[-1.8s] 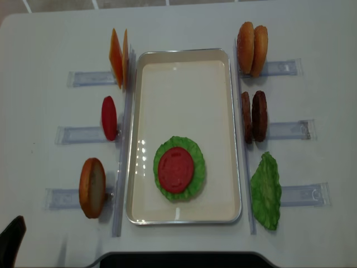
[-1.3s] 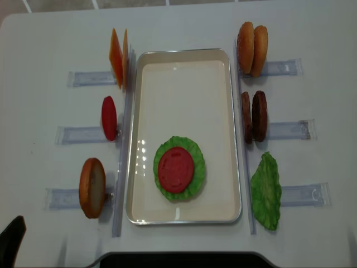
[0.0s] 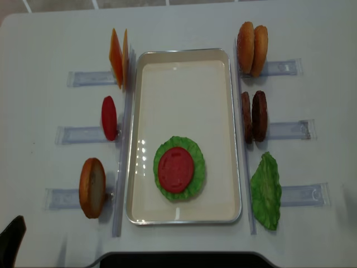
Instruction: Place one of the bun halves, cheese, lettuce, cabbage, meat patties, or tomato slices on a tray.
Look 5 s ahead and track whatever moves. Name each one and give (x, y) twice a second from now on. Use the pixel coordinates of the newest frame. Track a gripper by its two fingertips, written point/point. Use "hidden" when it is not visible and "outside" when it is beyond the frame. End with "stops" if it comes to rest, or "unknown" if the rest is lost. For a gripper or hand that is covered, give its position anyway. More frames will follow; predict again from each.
right gripper: outside outside outside outside outside (273, 85)/(306, 86) (248, 86)/(279, 88) (233, 88)/(262, 90) (230, 96)/(258, 98) (230, 106)/(257, 107) (230, 110)/(256, 111)

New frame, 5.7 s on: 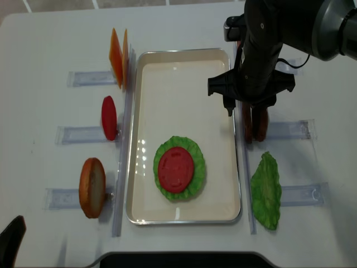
brown meat patty: (247, 117) (249, 119) (251, 120) (253, 122) (249, 108) (215, 129) (204, 137) (195, 144) (182, 149) (175, 155) (175, 159)
right gripper: (230, 115)/(255, 116) (236, 115)/(255, 115) (242, 114)/(255, 115) (249, 114)/(255, 114) (247, 99)/(253, 100) (214, 119)/(221, 121) (206, 128)/(211, 131) (199, 136)/(203, 140) (187, 140)/(191, 144) (179, 145)/(182, 149) (178, 149)/(181, 153)

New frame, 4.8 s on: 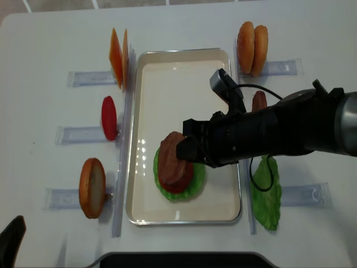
brown meat patty: (175, 159) (176, 159) (177, 159) (177, 161) (178, 163) stops
right gripper: (177, 150)/(181, 154) (178, 149)/(182, 153) (179, 149)/(182, 153) (177, 151)/(183, 157) (175, 153)/(184, 161) (175, 152)/(186, 161) (181, 140)/(193, 144) (201, 115)/(214, 117) (249, 106)/(281, 102) (316, 78)/(351, 80) outside

